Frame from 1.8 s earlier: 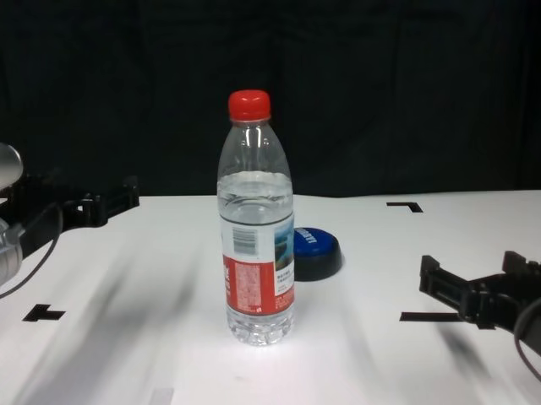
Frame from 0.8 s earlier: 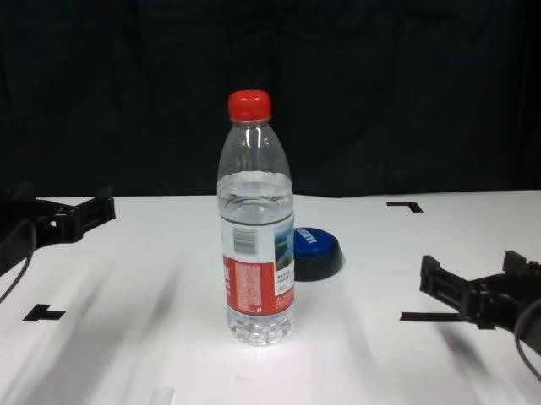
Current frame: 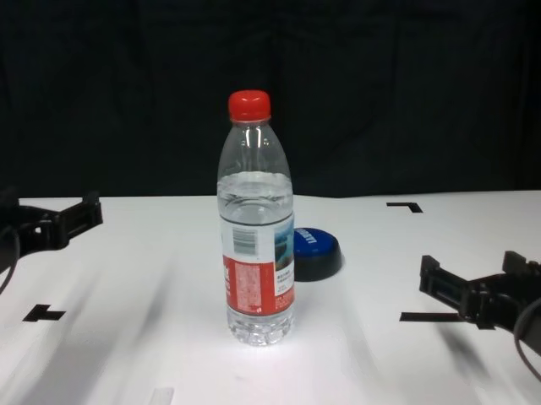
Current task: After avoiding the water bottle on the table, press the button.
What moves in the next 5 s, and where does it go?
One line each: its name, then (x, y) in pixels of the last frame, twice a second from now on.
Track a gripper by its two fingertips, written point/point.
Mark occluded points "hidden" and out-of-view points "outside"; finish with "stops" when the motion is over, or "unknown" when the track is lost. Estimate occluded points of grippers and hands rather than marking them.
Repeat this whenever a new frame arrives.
robot's left gripper: outside/(72, 187) outside/(65, 191) outside/(63, 196) outside/(63, 202) outside/(62, 208) outside/(60, 215) outside/(64, 219) outside/(69, 223) outside/(74, 226) outside/(84, 228) (10, 205)/(98, 227)

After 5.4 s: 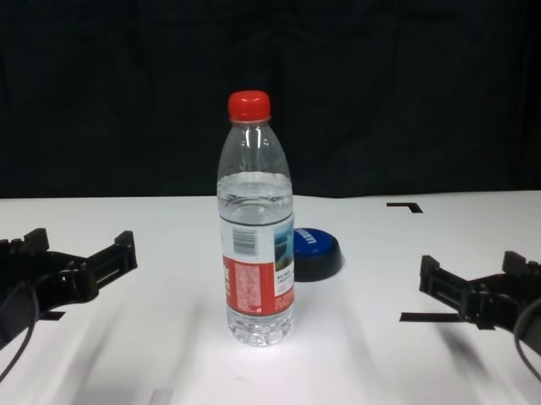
robot's right gripper: (433, 244)/(512, 242) (433, 244)/(512, 242) (433, 243)/(513, 242) (435, 234)/(515, 234) (437, 213)/(516, 212) (434, 195)/(511, 193) (428, 181)/(501, 176) (420, 174)/(491, 167) (400, 171)/(469, 162) (379, 180)/(445, 170) (367, 188)/(430, 176)

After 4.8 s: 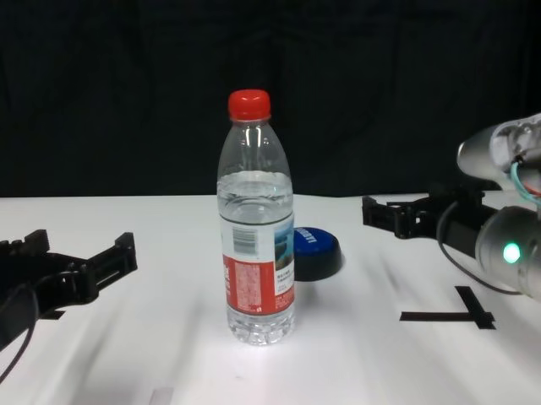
robot's right gripper: (371, 186)/(435, 175) (362, 188)/(423, 175) (353, 184)/(413, 170) (346, 179)/(405, 165) (340, 175)/(398, 161) (333, 176)/(390, 162) (328, 179)/(385, 165) (324, 182)/(380, 167) (317, 185)/(372, 170) (313, 192)/(368, 176) (311, 201)/(365, 185)

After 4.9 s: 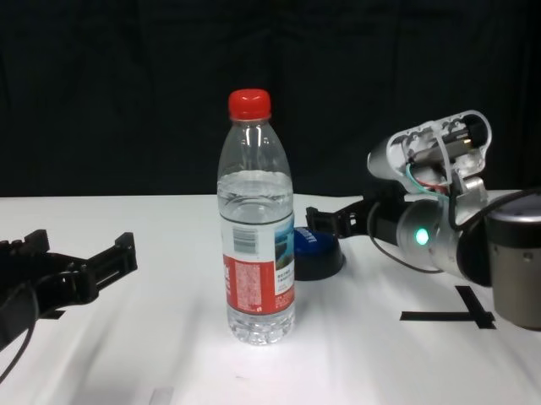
robot's right gripper: (311, 199)/(365, 183) (309, 208)/(363, 192) (308, 216)/(361, 199) (310, 213)/(363, 196) (316, 186)/(371, 171) (327, 167)/(385, 155) (340, 162)/(400, 151) (354, 163)/(416, 153) (365, 165)/(429, 156) (369, 165)/(436, 156) (378, 169)/(447, 161)

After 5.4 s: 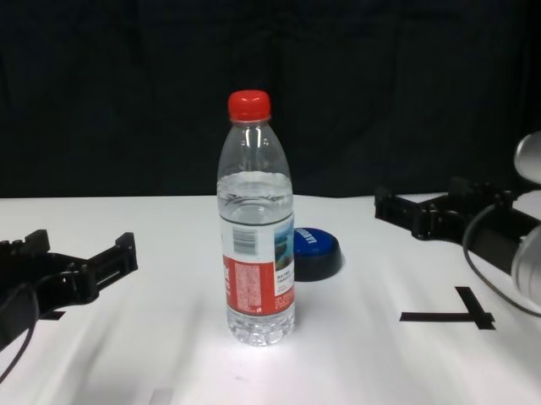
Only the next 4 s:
robot's right gripper: (386, 176)/(457, 169) (396, 185)/(470, 179) (397, 194)/(471, 185) (388, 198)/(460, 185) (374, 204)/(446, 189) (370, 208)/(442, 194) stops

